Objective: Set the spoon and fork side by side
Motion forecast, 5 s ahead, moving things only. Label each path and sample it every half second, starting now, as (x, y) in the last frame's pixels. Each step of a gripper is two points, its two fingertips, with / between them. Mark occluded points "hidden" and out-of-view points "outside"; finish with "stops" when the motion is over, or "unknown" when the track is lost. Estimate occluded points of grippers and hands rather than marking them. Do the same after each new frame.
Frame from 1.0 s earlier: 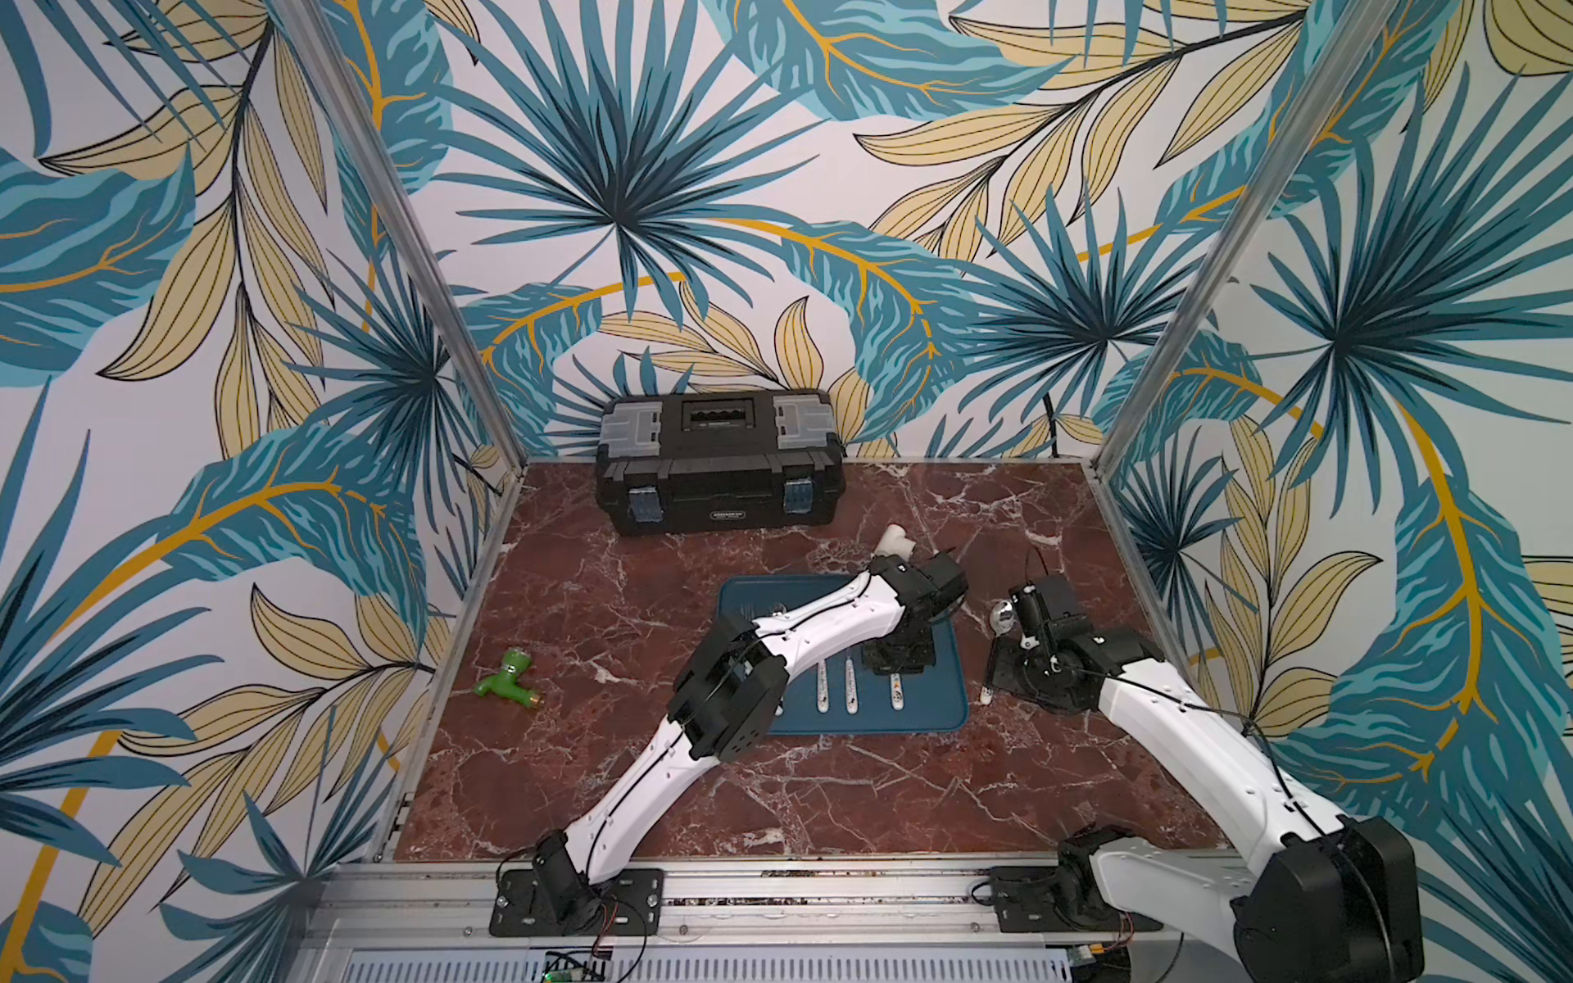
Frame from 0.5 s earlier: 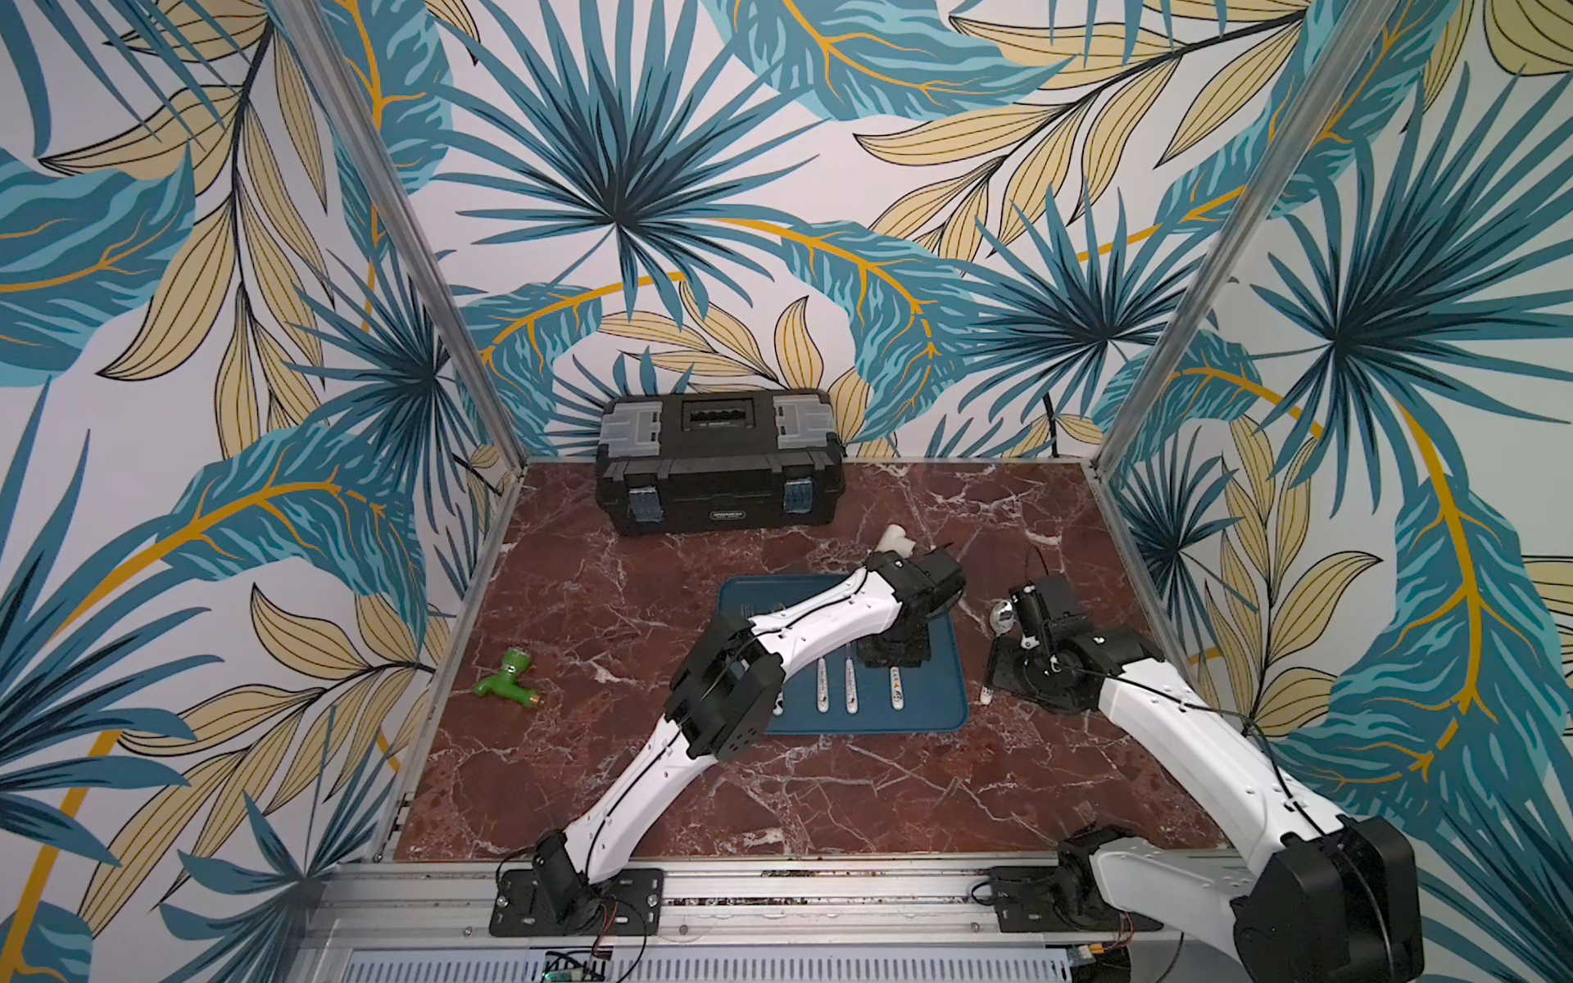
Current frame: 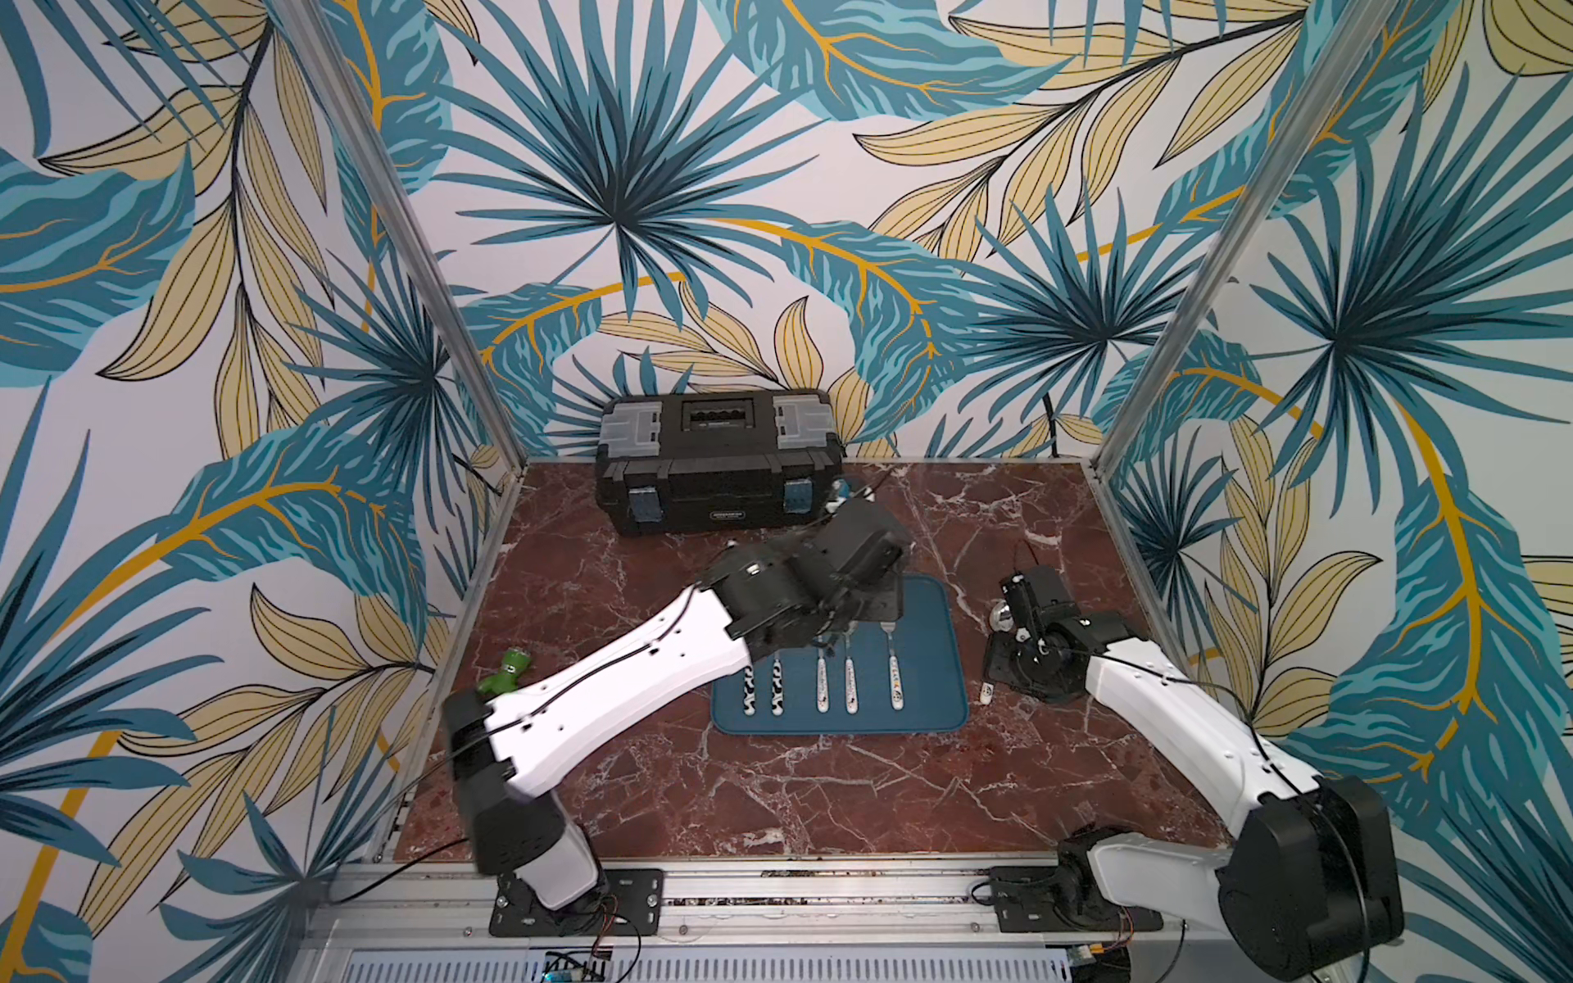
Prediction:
spoon with white patterned handle: (993, 654) (993, 654) (993, 654) (992, 652) (979, 644) (940, 630) (921, 647) stops
robot's left gripper: (856, 579)/(897, 579) (705, 638)/(746, 631) (687, 643)/(729, 634) stops
robot's right gripper: (989, 669)/(1032, 681) (980, 670)/(1017, 681) (974, 669)/(1005, 679) (981, 674)/(989, 677) (987, 669)/(995, 671) (928, 656)/(936, 656) (920, 674)/(927, 674) (920, 676)/(927, 676) (919, 679)/(926, 679) (913, 679)/(934, 678) (906, 651)/(941, 651)

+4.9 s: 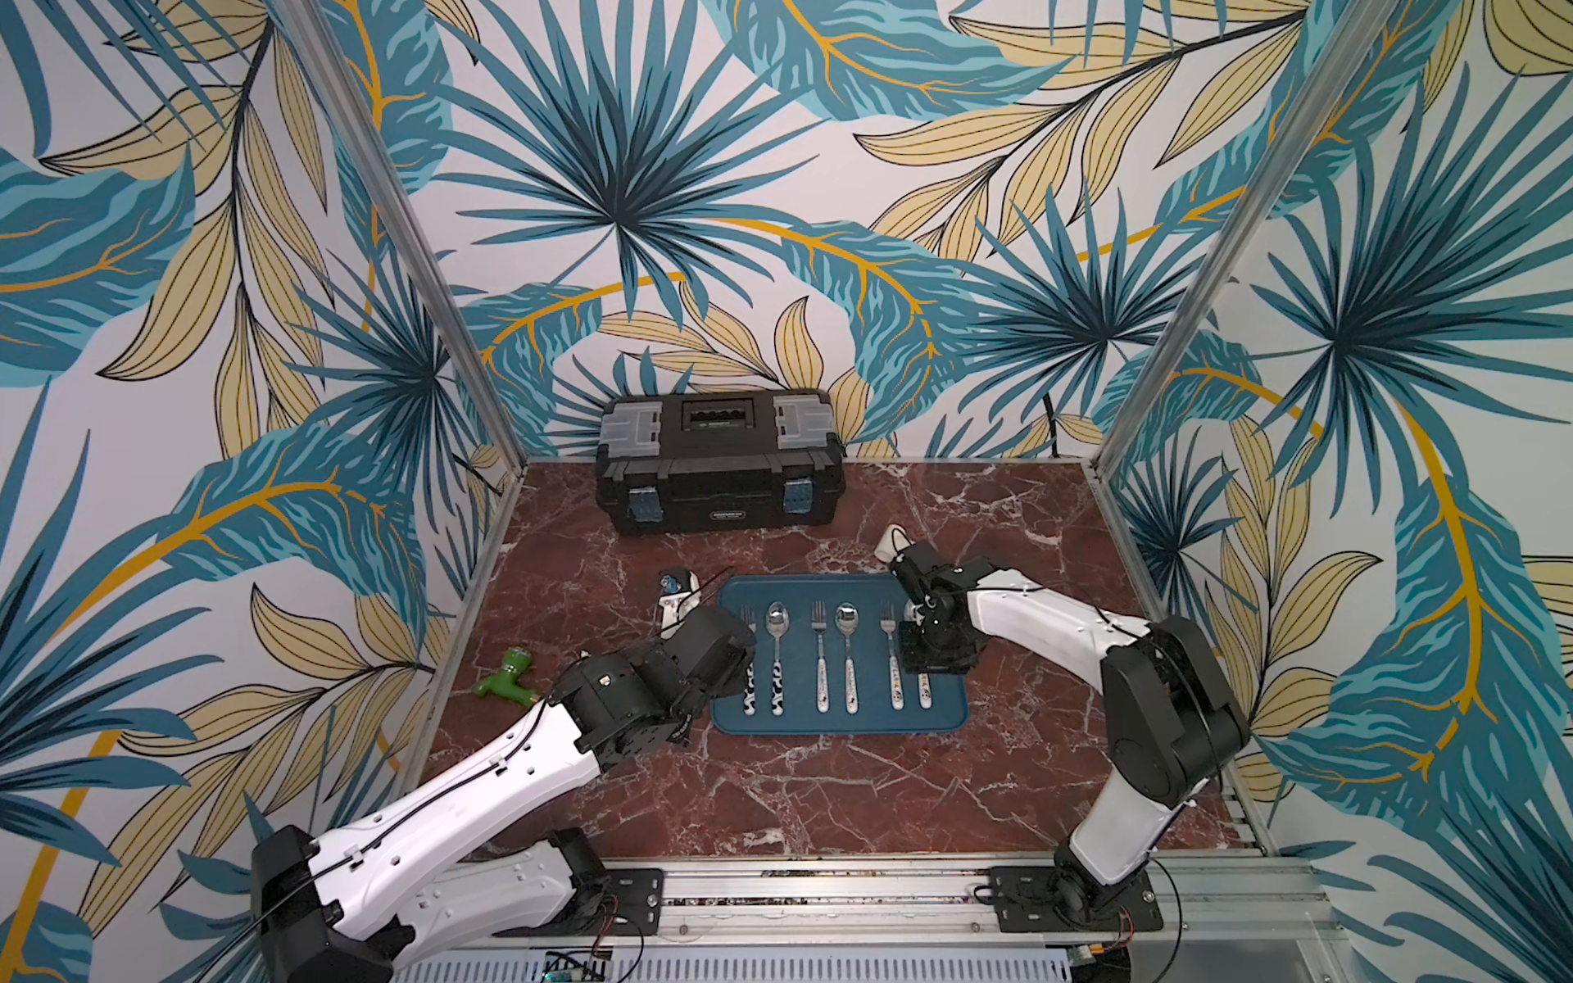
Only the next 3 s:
robot's left gripper: (692, 652)/(735, 644) (669, 572)/(744, 585) (558, 582)/(631, 574) (579, 592)/(642, 588) stops
robot's right gripper: (910, 669)/(937, 668) (973, 547)/(1045, 560) (1002, 568)/(1072, 571) (982, 567)/(1048, 561) (968, 607)/(1028, 600) (976, 588)/(1036, 585) (976, 588)/(1036, 586)

